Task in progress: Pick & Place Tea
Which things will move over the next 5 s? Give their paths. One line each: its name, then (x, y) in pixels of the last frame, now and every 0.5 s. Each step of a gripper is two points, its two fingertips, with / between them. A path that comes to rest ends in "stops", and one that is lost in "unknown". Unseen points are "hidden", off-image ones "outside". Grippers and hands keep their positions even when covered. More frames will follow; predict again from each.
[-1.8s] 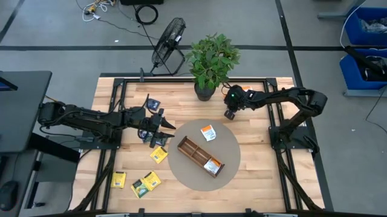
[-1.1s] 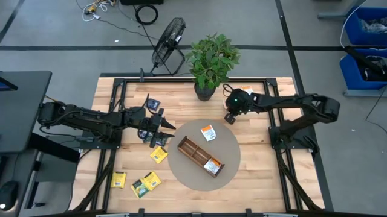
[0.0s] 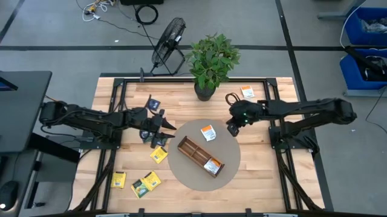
robot's right gripper: (227, 123)/(227, 123) (224, 136)/(224, 136) (216, 151)/(216, 151) (214, 161)/(214, 161) (212, 161)/(212, 161) (211, 162)/(211, 162) (208, 162)/(210, 160) (201, 161)/(203, 156) (200, 147)/(202, 142) (205, 140)/(206, 137) (218, 133)/(218, 131)

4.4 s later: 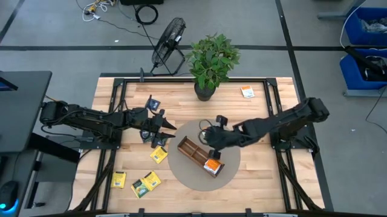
robot's left gripper: (177, 129)/(175, 136) (178, 128)/(177, 136) (172, 129)/(170, 137) (158, 128)/(156, 136) (155, 130)/(152, 137) stops
robot's right gripper: (204, 139)/(205, 134) (215, 135)/(215, 132) (226, 126)/(227, 124) (229, 120)/(229, 118) (235, 108)/(236, 106) (241, 102)/(242, 101) (241, 106)/(248, 102) (242, 102)/(250, 100) (239, 98)/(246, 97) (243, 97)/(249, 95) (243, 96)/(249, 95)

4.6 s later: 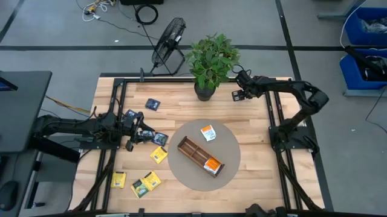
orange and white tea packet: hidden hidden hidden (248, 98) (248, 98) (248, 99) (248, 100) (247, 102) (246, 106) (244, 111) (239, 121)
robot's right gripper: (242, 96)/(249, 95) (243, 97)/(249, 96) (245, 98)/(246, 98) (243, 99)/(243, 99) (242, 102)/(247, 99) (242, 102)/(249, 98) (244, 104)/(250, 101) (246, 104)/(247, 103) (247, 107)/(247, 107) (241, 113)/(241, 113) (237, 124)/(237, 124)

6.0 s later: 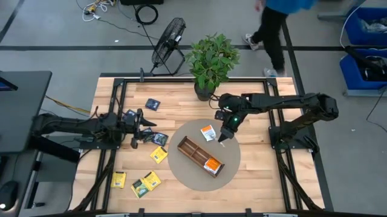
orange and white tea packet: (220, 141) (217, 147) (215, 149) (213, 149) (211, 148) (209, 146) (207, 145) (206, 143) (204, 140) stops
robot's left gripper: (157, 125)/(156, 133) (167, 127)/(166, 134) (184, 129)/(183, 137) (199, 136)/(197, 144) (206, 141)/(203, 148) (205, 145)/(204, 146) (200, 143)/(200, 143) (198, 141)/(198, 141) stops
robot's right gripper: (219, 142)/(219, 142) (216, 147)/(216, 147) (216, 151)/(216, 151) (215, 151)/(215, 151) (214, 151)/(214, 151) (213, 150)/(213, 150) (214, 149)/(214, 147) (210, 144)/(210, 138) (211, 141)/(212, 135) (208, 140)/(209, 135) (207, 138)/(207, 138)

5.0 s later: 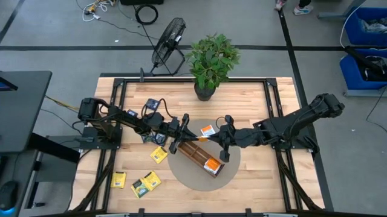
orange and white tea packet: (204, 139) (206, 141) (211, 143) (217, 148) (215, 155) (213, 160) hidden hidden hidden hidden (212, 165)
robot's left gripper: (199, 138)/(198, 139) (199, 137)/(197, 142) (197, 130)/(193, 138) (179, 121)/(178, 129) (173, 118)/(173, 127) (169, 119)/(170, 128) stops
robot's right gripper: (207, 138)/(207, 138) (209, 139)/(209, 139) (216, 141)/(216, 141) (221, 145)/(221, 145) (219, 152)/(219, 152) (216, 158)/(216, 158) (217, 160)/(217, 160) (214, 161)/(215, 161) (212, 167)/(213, 165) (211, 164)/(215, 155) (216, 148)/(219, 141)

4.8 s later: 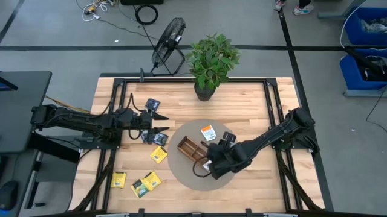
robot's right gripper: (213, 153)/(216, 145) (219, 144)/(222, 140) (220, 135)/(222, 131) (219, 133)/(221, 130) (215, 138)/(215, 134) (212, 140)/(212, 132) (213, 141)/(212, 131) (213, 140)/(213, 136) (212, 138)/(212, 138) (208, 137)/(208, 137) (204, 136)/(204, 136)

